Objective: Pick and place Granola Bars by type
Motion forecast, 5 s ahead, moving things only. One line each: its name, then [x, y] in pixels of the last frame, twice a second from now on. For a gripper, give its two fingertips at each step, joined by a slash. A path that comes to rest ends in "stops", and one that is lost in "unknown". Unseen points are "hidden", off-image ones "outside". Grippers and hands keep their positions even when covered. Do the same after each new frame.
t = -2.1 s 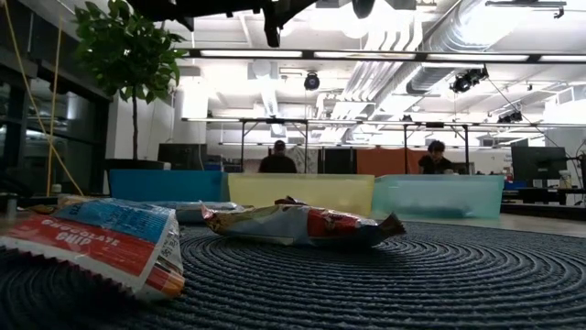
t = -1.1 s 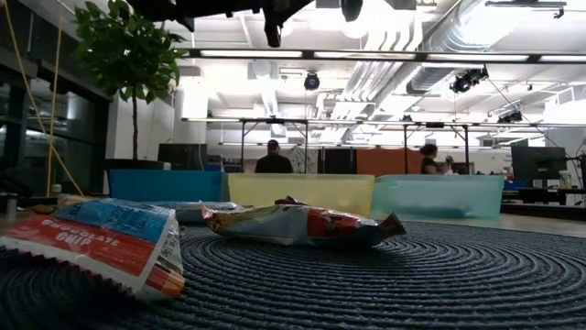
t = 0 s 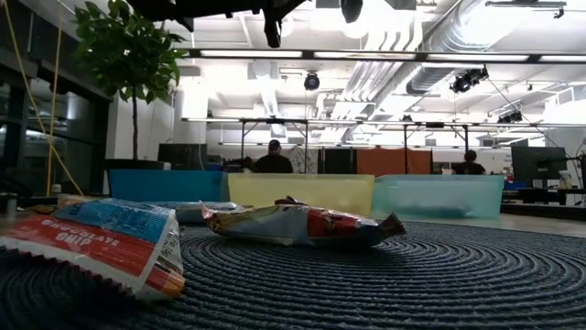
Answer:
dark wrapped granola bar: hidden hidden hidden hidden [272, 26] [228, 83] [205, 144] [193, 177] hidden hidden hidden
robot's left gripper: outside outside outside outside [286, 34]/[292, 28] [223, 106]/[232, 103] [204, 167]/[213, 165] [197, 200]/[208, 199] [196, 197]/[214, 195] [206, 158]/[223, 151] [214, 92]/[226, 77]
robot's right gripper: outside outside outside outside outside/[345, 11] [368, 52]/[376, 64] [381, 57]/[389, 71] [381, 58]/[390, 71] [381, 58]/[390, 71] [386, 62]/[394, 75] [395, 44]/[402, 58]

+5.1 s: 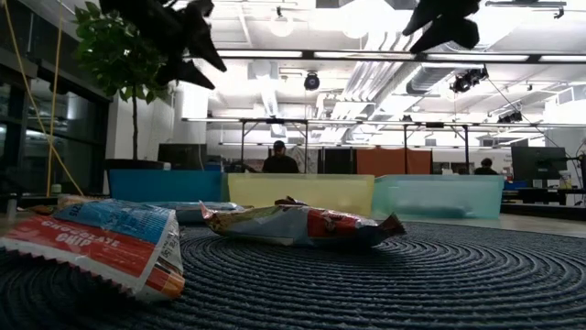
light blue granola bar: [194, 213] [194, 213] [194, 213] [194, 213] [194, 213] [194, 213] [194, 213] [196, 213] [195, 212] [195, 203] [223, 128]
robot's left gripper: [215, 85]/[226, 69] [225, 54]/[223, 27] [179, 75]/[165, 44] [164, 166]/[141, 160] [188, 182]/[164, 181] [191, 200]/[169, 202] [179, 201]/[154, 201] [176, 222]/[154, 228] [166, 225]/[151, 228] [165, 217]/[158, 218] [199, 159]/[194, 158]
robot's right gripper: [401, 37]/[408, 52] [443, 14]/[443, 35] [440, 38]/[437, 65] [440, 38]/[436, 65] [442, 36]/[438, 64] [445, 34]/[439, 62] [446, 32]/[440, 61] [449, 28]/[442, 58] stops

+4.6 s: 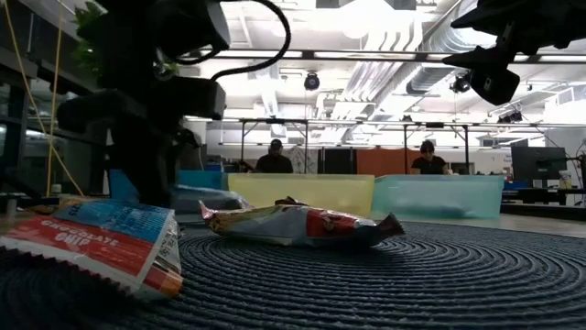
light blue granola bar: [195, 201] [230, 110] hidden hidden hidden hidden hidden hidden hidden hidden hidden
robot's left gripper: [169, 210]/[162, 211] [209, 137]/[205, 135] [272, 8]/outside outside outside outside outside outside outside outside outside
robot's right gripper: [450, 26]/[443, 57] [450, 26]/[443, 57] outside/[428, 28] outside/[388, 5] outside outside outside outside outside outside outside

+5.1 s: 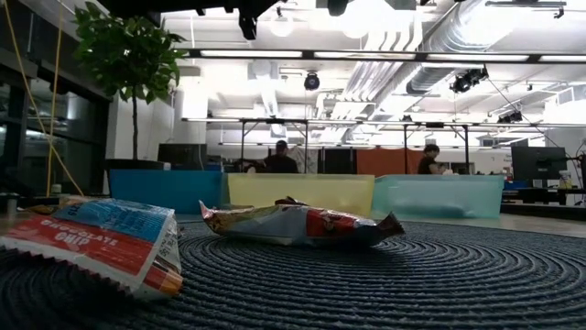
light blue granola bar: hidden [285, 1] [299, 8] [351, 47] [400, 86] [416, 104] [420, 126] [423, 156] [423, 179] [423, 188] [424, 191]
robot's left gripper: outside [297, 28]/outside [277, 81]/[284, 62] [272, 88]/[281, 72] [269, 93]/[278, 77] [268, 93]/[278, 77] [267, 96]/[277, 79] stops
robot's right gripper: outside outside outside [339, 28]/[341, 32] [383, 82]/[386, 84] [402, 104]/[404, 105] [398, 124]/[400, 125] [403, 161]/[404, 162] [405, 183]/[406, 184] [409, 195]/[411, 196] [411, 195]/[413, 196]

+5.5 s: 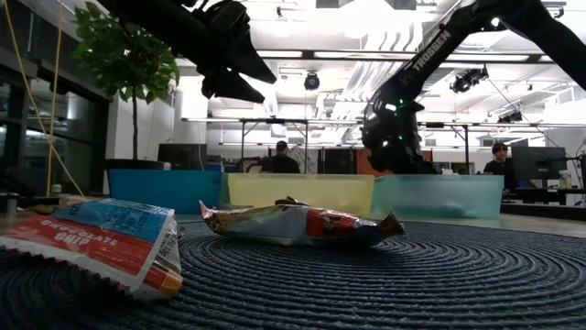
robot's left gripper: [265, 99]/[275, 82] [264, 99]/[275, 82] [264, 100]/[275, 83] [264, 100]/[275, 83] [262, 100]/[273, 83] [223, 68]/[228, 50] [168, 53]/[162, 29] [149, 47]/[139, 19] [141, 54]/[128, 29] [136, 60]/[121, 35] [140, 56]/[127, 30]
robot's right gripper: [415, 200]/[417, 201] [423, 211]/[426, 213] [418, 205]/[425, 209] [383, 142]/[388, 149] [342, 23]/[341, 40] outside/[337, 9] outside/[348, 13] [330, 41]/[344, 64] outside/[280, 5] [279, 15]/[296, 55] [341, 93]/[353, 125]

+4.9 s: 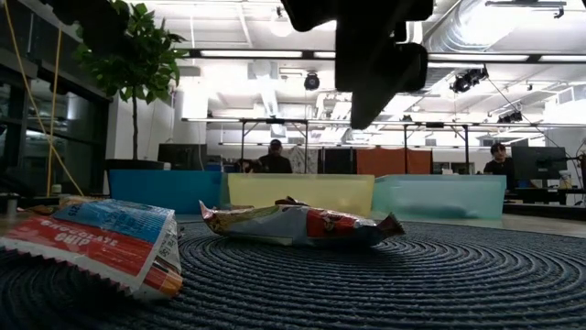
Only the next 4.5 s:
red and white Chewy granola bar: [301, 225] [301, 225] [301, 225] [301, 225] [295, 225] [291, 223] [287, 221] [277, 206] [241, 135] [190, 13]
chocolate chip granola bar: [95, 246] [95, 246] [95, 246] [95, 246] [95, 246] [87, 245] [78, 245] [71, 245] stops
robot's left gripper: [140, 56]/[126, 30] [140, 56]/[127, 30] [140, 56]/[127, 30] [139, 58]/[126, 32] [139, 58]/[126, 33] [139, 58]/[126, 33] [138, 58]/[126, 33] [138, 58]/[126, 33] [138, 58]/[126, 33] [149, 15]/outside
robot's right gripper: [345, 82]/[357, 116] [349, 163]/[358, 185] [335, 170]/[338, 191] [318, 164]/[320, 181] [317, 227]/[318, 235] [295, 218]/[300, 229] [299, 221]/[302, 227] [282, 213]/[284, 217] [244, 147]/[246, 150] outside

